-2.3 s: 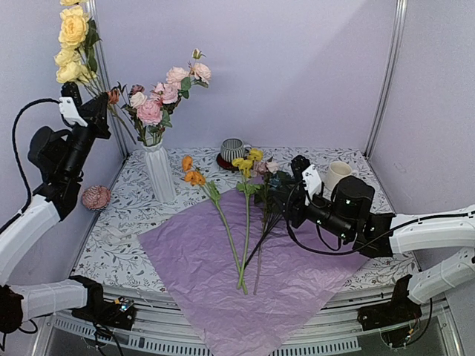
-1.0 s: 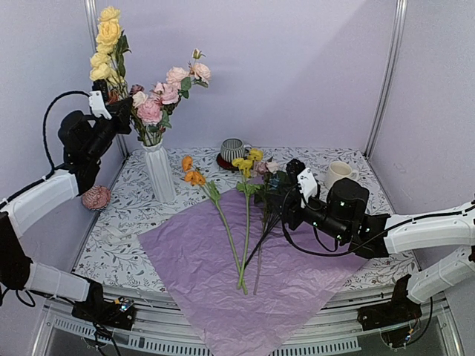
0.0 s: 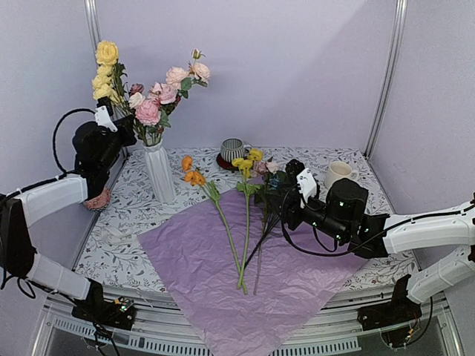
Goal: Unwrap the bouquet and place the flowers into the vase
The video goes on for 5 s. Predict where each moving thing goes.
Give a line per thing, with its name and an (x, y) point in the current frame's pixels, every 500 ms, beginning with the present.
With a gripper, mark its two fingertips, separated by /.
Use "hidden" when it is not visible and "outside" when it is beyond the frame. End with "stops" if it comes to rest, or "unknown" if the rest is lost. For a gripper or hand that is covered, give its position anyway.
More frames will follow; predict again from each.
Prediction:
pale yellow rose stem: (116, 90) (122, 95) (128, 100) (128, 106) (125, 113) stops
orange poppy stem: (213, 205) (213, 205) (213, 205) (213, 205) (213, 205) (213, 205) (213, 205) (213, 205) (212, 206) (213, 201) (233, 173)
robot's left gripper: (131, 117)/(131, 117) (139, 125)/(143, 124) (142, 135)/(147, 133) (142, 145)/(150, 142) (135, 158)/(155, 153) (123, 185)/(141, 177) (135, 201)/(151, 194) (141, 213)/(156, 204) (150, 215)/(166, 204) (163, 213)/(179, 205) (181, 208)/(193, 204)
robot's right gripper: (266, 195)/(278, 185) (266, 195)/(278, 185) (266, 195)/(278, 186) (266, 195)/(278, 186) (262, 203)/(273, 192) (247, 206)/(259, 197) (223, 222)/(236, 218) (228, 240)/(240, 238) (226, 243)/(236, 242) (231, 240)/(232, 240) (245, 221)/(245, 221)

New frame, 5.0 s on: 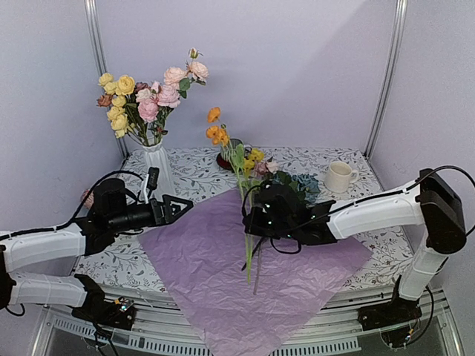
orange poppy stem: (233, 173) (223, 146) (200, 132) (190, 140) (182, 147) (176, 141) (138, 115) (85, 69) (94, 58) (87, 51) (100, 52)
robot's left gripper: (181, 208)/(193, 204) (196, 193)/(203, 197) (201, 178)/(205, 182) (197, 172)/(199, 175) (194, 169)/(195, 171) (192, 169)/(192, 170) (145, 143)/(145, 143) (97, 87)/(98, 87) (98, 69)/(99, 69) (89, 63)/(90, 63) (101, 60)/(101, 60)
robot's right gripper: (245, 221)/(245, 221) (243, 214)/(243, 214) (232, 222)/(232, 221) (227, 231)/(227, 231) (224, 238)/(224, 238) (222, 239)/(227, 233) (245, 207)/(256, 201) (262, 188)/(274, 181) (258, 202)/(270, 194) stops

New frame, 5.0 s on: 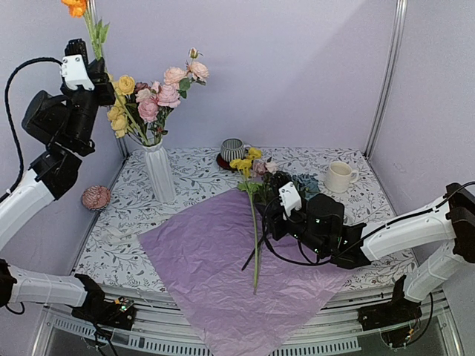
orange poppy stem: (101, 52) (118, 61) (140, 73) (140, 86) (140, 92) (140, 97) (136, 99) (135, 99) stops
robot's left gripper: (101, 61)/(102, 60) (117, 71)/(118, 71) (139, 97)/(140, 97) (140, 113)/(141, 113) (144, 120)/(144, 120) (141, 125)/(152, 125) (135, 140)/(147, 140) (117, 124)/(134, 124) (122, 110)/(136, 111) (123, 99)/(133, 100) (130, 102)/(131, 102)

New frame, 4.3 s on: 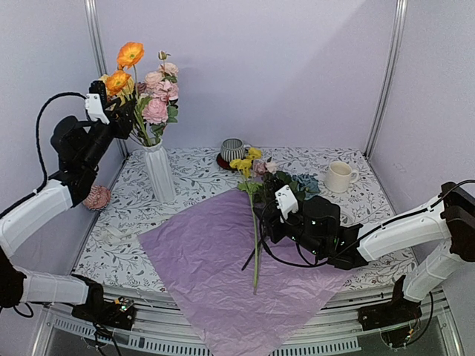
orange poppy stem: (134, 99) (132, 99) (131, 99) (133, 96) (132, 94) (128, 97) (124, 100) stops
robot's left gripper: (121, 100)/(134, 101) (126, 100)/(132, 100) (132, 102)/(132, 102) (133, 105)/(133, 105) (128, 110)/(136, 110) (113, 127)/(136, 124) (108, 167)/(127, 160) (149, 213)/(164, 205) (164, 227)/(181, 217) (165, 220)/(181, 211) (165, 214)/(179, 206)
robot's right gripper: (254, 209)/(266, 200) (254, 209)/(266, 200) (253, 209)/(265, 201) (253, 210)/(265, 201) (253, 211)/(264, 202) (252, 213)/(264, 204) (247, 208)/(258, 204) (247, 225)/(257, 225) (248, 232)/(256, 232) stops

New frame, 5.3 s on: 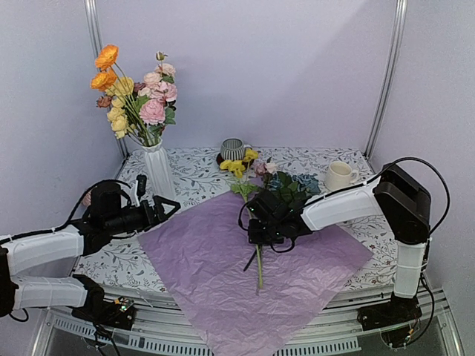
yellow poppy stem: (246, 201) (253, 177) (241, 150) (204, 136) (181, 137) (174, 138) (148, 122) (115, 98) (101, 83) (98, 75) (95, 67)
robot's left gripper: (166, 214)/(180, 206) (176, 212)/(187, 206) (191, 203)/(198, 205) (198, 183)/(198, 194) (201, 174)/(199, 185) (198, 174)/(198, 174) (171, 151)/(171, 152) (133, 123)/(133, 123) (129, 120)/(129, 121) (129, 118)/(129, 118) (113, 97)/(113, 97)
robot's right gripper: (254, 236)/(255, 236) (264, 222)/(265, 223) (264, 210)/(265, 210) (243, 223)/(244, 222) (228, 232)/(229, 231) (225, 236)/(226, 231) (243, 221)/(247, 200) (341, 161)/(318, 153) (362, 139)/(340, 148) (386, 143)/(361, 149) (325, 176)/(325, 168)

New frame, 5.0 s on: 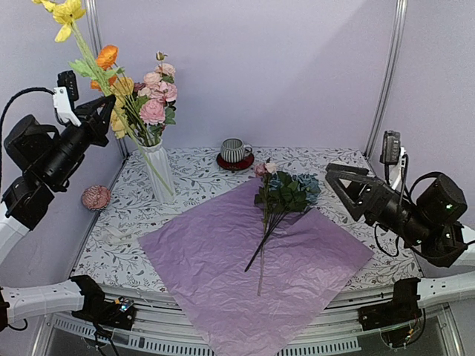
pale yellow rose stem: (125, 115) (125, 115) (125, 115) (125, 115) (125, 115) (125, 115) (125, 115) (120, 118) (116, 122) stops
orange poppy stem: (124, 100) (124, 100) (124, 100) (125, 99) (126, 99) (128, 98) (130, 96) stops
yellow poppy stem: (95, 67) (79, 53) (73, 48) (90, 57) (106, 67) (119, 75) (129, 82) (138, 92) (138, 98) (137, 103) (137, 103)
robot's left gripper: (113, 97)/(113, 97) (88, 75)/(89, 75) (92, 60)/(92, 60) (98, 61)/(98, 61) (115, 80)/(115, 80) (130, 107)/(131, 107) (138, 112)/(138, 112) (145, 123)/(146, 123) (147, 132)/(150, 132) (138, 149)/(156, 151) (133, 170)/(153, 169)
robot's right gripper: (325, 176)/(325, 168) (275, 199)/(294, 183) (261, 199)/(286, 182) (258, 196)/(283, 178) (249, 198)/(274, 180) (248, 203)/(272, 184) (247, 203)/(271, 185) (247, 208)/(271, 189) (246, 209)/(270, 190) (247, 209)/(271, 191) (250, 207)/(275, 192)

